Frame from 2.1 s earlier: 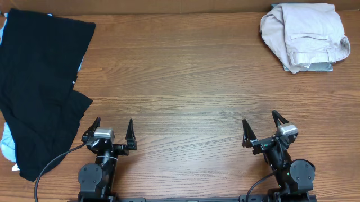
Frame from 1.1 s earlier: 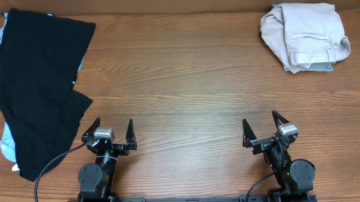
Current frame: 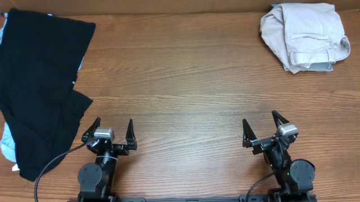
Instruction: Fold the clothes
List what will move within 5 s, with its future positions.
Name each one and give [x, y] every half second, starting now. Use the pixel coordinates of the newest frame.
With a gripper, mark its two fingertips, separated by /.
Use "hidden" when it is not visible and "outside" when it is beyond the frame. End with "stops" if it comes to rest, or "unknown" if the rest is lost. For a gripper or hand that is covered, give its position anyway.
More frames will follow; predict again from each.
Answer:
robot's left gripper: [100, 118]/[130, 120] [100, 118]/[130, 120] [100, 118]/[130, 120] [100, 118]/[130, 120] [99, 117]/[129, 119] [95, 113]/[127, 116] [88, 83]/[124, 87] [84, 71]/[115, 72] [74, 102]/[95, 98] [75, 101]/[93, 98] [88, 105]/[88, 105]
robot's right gripper: [245, 120]/[273, 112] [245, 120]/[273, 112] [245, 120]/[273, 112] [245, 120]/[273, 112] [245, 120]/[273, 111] [256, 115]/[288, 104] [256, 88]/[287, 79] [233, 74]/[257, 74] [227, 78]/[250, 80] [228, 81]/[251, 84] [228, 81]/[251, 84]

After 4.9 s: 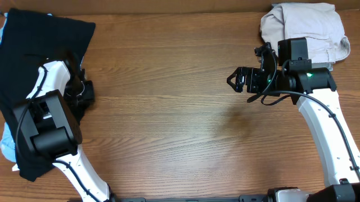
black t-shirt: [40, 90] [43, 85] [61, 59] [96, 39] [170, 48] [148, 55] [147, 56] [152, 56] [151, 56] [149, 55] [146, 55]
robot's left gripper: [83, 105]/[93, 103] [89, 80]/[89, 80] [109, 5]/[109, 5] outside outside outside outside outside outside outside outside
robot's right gripper: [228, 81]/[251, 84] [228, 79]/[251, 82] [226, 79]/[248, 81] [203, 79]/[225, 76] [191, 75]/[212, 68] [192, 77]/[198, 75] [185, 76]/[198, 71] [175, 88]/[188, 83] [163, 89]/[169, 86] [184, 72]/[184, 72] [163, 86]/[174, 82]

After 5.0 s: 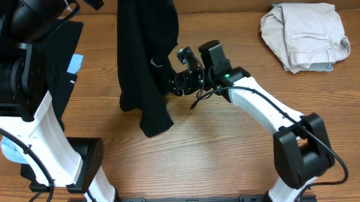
black t-shirt: [146, 55] [147, 55] [163, 53] [181, 70] [181, 96] [159, 107] [165, 85] [178, 82] stops
robot's left gripper: outside outside outside outside [14, 17]/[14, 17] outside outside [117, 5]/[131, 8] [110, 10]/[138, 15] [81, 17]/[120, 23] [102, 84]/[137, 84]
robot's right gripper: [163, 86]/[174, 82] [164, 82]/[164, 82] [231, 48]/[231, 48] [285, 53]/[285, 53] [339, 108]/[339, 108] [308, 97]/[309, 97] [265, 53]/[265, 53] [239, 39]/[251, 42] [242, 46]/[264, 54] [268, 71]/[297, 79] [283, 102]/[312, 122]

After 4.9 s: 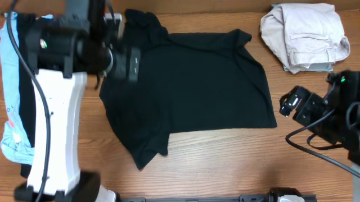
black t-shirt: [179, 84] [179, 84] [179, 84] [179, 82] [180, 79] [180, 77] [179, 76] [178, 74] [180, 87] [181, 95] [181, 97]
robot's left gripper: [103, 65]/[138, 67] [115, 134]/[144, 128] [125, 165]/[151, 155] [142, 156]/[143, 155] [130, 128]/[130, 128] [127, 123]/[127, 123] [126, 122]/[126, 122] [110, 114]/[110, 114] [98, 116]/[98, 116] [103, 127]/[103, 127] [114, 114]/[114, 114]
robot's right gripper: [282, 99]/[312, 117] [267, 106]/[292, 124] [264, 104]/[289, 120] [263, 103]/[289, 120] [259, 108]/[282, 123] [250, 119]/[265, 132] [262, 124]/[263, 125] [276, 120]/[276, 120] [284, 123]/[284, 123] [281, 121]/[281, 121] [268, 104]/[268, 104]

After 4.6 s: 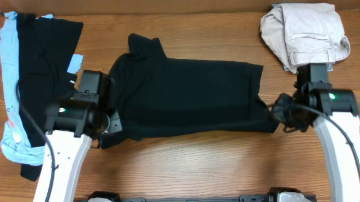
black t-shirt: [181, 97] [181, 97] [180, 97] [179, 95] [179, 95] [179, 95] [179, 95] [179, 95] [179, 95] [177, 92] [175, 91]
robot's left gripper: [106, 127]/[106, 127] [115, 111]/[115, 111] [118, 100]/[118, 100] [104, 97]/[128, 90] [101, 36]/[133, 35] [120, 23]/[146, 26] [119, 34]/[141, 34] [133, 37]/[140, 37] [136, 35]/[136, 35] [126, 17]/[126, 17] [126, 24]/[126, 24]
robot's right gripper: [278, 117]/[278, 117] [266, 102]/[266, 102] [259, 103]/[260, 103] [252, 100]/[265, 107] [254, 66]/[279, 76] [256, 61]/[281, 68] [259, 64]/[281, 70] [261, 64]/[279, 69] [265, 52]/[275, 55] [249, 59]/[263, 63] [247, 60]/[252, 62]

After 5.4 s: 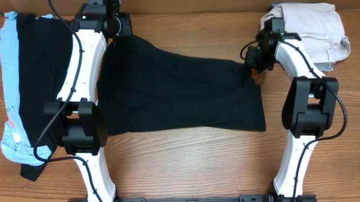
black t-shirt: [175, 91] [179, 93] [180, 103] [179, 107] [178, 108] [179, 107] [195, 106] [184, 107] [178, 107] stops
robot's left gripper: [124, 25]/[124, 25] [122, 43]/[122, 43] [112, 77]/[112, 77] [110, 105]/[123, 105] [105, 93]/[131, 95] [109, 48]/[139, 54] [103, 39]/[136, 46] [103, 39]/[136, 46] [105, 41]/[137, 48] [109, 57]/[138, 63] [120, 96]/[145, 102]
robot's right gripper: [250, 64]/[250, 64] [266, 68]/[266, 68] [269, 83]/[269, 83] [256, 115]/[266, 119] [247, 114]/[265, 122] [256, 118]/[256, 118] [276, 104]/[276, 104] [224, 103]/[224, 103] [186, 100]/[197, 101] [188, 96]/[210, 100] [206, 89]/[229, 94]

